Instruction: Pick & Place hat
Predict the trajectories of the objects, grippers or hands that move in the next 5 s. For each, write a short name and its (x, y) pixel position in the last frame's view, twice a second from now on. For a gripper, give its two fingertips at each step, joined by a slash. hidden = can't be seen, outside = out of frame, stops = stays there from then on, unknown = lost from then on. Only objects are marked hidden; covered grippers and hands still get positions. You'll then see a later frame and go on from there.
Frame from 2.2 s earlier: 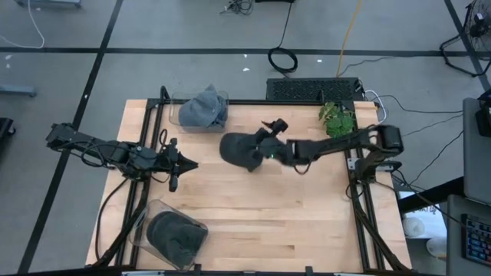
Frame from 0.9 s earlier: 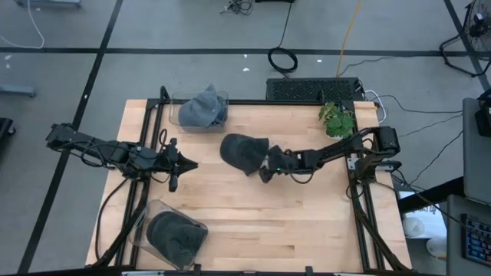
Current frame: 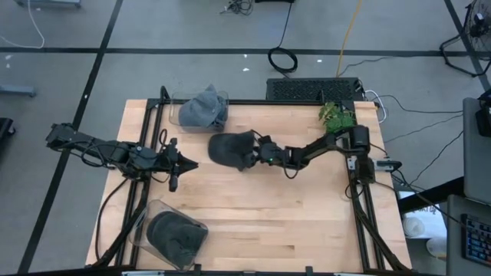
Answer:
black baseball cap: (232, 150) (216, 152) (216, 152) (208, 155) (206, 157) (202, 160) (224, 166) (242, 167) stops
robot's left gripper: (199, 164)/(199, 167) (199, 164)/(199, 167) (199, 164)/(199, 167) (199, 164)/(199, 167) (199, 164)/(199, 167) (199, 164)/(199, 167) (199, 164)/(199, 167) (199, 164)/(199, 166) (200, 156)/(200, 158) (202, 148)/(202, 150) (217, 157)/(217, 161)
robot's right gripper: (242, 153)/(252, 149) (230, 153)/(235, 147) (236, 155)/(245, 150) (215, 161)/(221, 155) (215, 161)/(221, 155) (216, 162)/(216, 162) (221, 168)/(221, 168) (254, 155)/(254, 155) (259, 153)/(259, 153) (259, 158)/(259, 158) (255, 156)/(255, 156)

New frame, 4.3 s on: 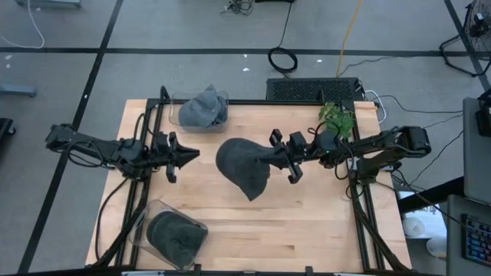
black baseball cap: (243, 166) (243, 165) (242, 164) (241, 165) (239, 167) (231, 171) (199, 186) (183, 211) (179, 225) (176, 235) (176, 234)
robot's left gripper: (200, 152)/(200, 154) (213, 157)/(213, 158) (217, 149)/(218, 156) (223, 157)/(223, 163) (225, 160)/(224, 165) (216, 173)/(216, 174) (175, 189)/(175, 190) (168, 203)/(168, 204) (160, 238)/(160, 238) (156, 239)/(156, 239) (162, 230)/(163, 230)
robot's right gripper: (260, 157)/(260, 157) (258, 155)/(258, 155) (255, 160)/(255, 160) (255, 158)/(255, 158) (254, 158)/(254, 158) (252, 157)/(251, 156) stops

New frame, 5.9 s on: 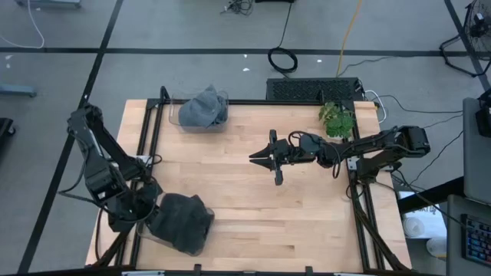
black baseball cap: (180, 222) (179, 226) (176, 226) (176, 226) (180, 226) (184, 229) (188, 237) stops
clear plastic bin holding a dark cap: (176, 225) (174, 229) (174, 229) (174, 229) (174, 230) (176, 232) (182, 239) stops
robot's left gripper: (164, 220)/(164, 221) (159, 224)/(162, 226) (147, 226)/(157, 230) (144, 225)/(154, 229) (156, 216)/(164, 219) (170, 220)/(172, 222) (167, 230)/(167, 230) (170, 234)/(170, 234) (176, 206)/(176, 206) (197, 188)/(197, 188) (189, 172)/(189, 172)
robot's right gripper: (249, 160)/(249, 157) (249, 160)/(249, 157) (249, 160)/(249, 157) (249, 160)/(249, 157) (249, 160)/(249, 157) (249, 160)/(249, 157) (249, 160)/(249, 157) (249, 160)/(249, 157) (249, 159)/(249, 157) (260, 150)/(260, 147) (285, 141)/(285, 138)

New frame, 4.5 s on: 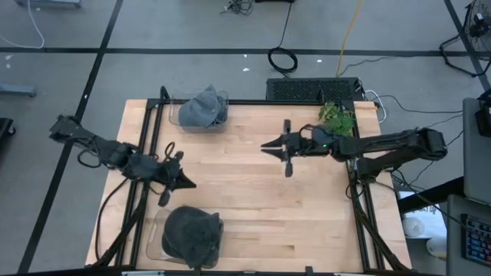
robot's left gripper: (197, 188)/(197, 188) (189, 172)/(189, 172) (197, 166)/(197, 166) (196, 171)/(196, 171) (195, 174)/(195, 174) stops
robot's right gripper: (260, 150)/(260, 147) (285, 141)/(285, 138) (297, 140)/(298, 138) (302, 143)/(302, 141) (302, 164)/(301, 162) (301, 167)/(301, 167) (307, 161)/(307, 161) stops

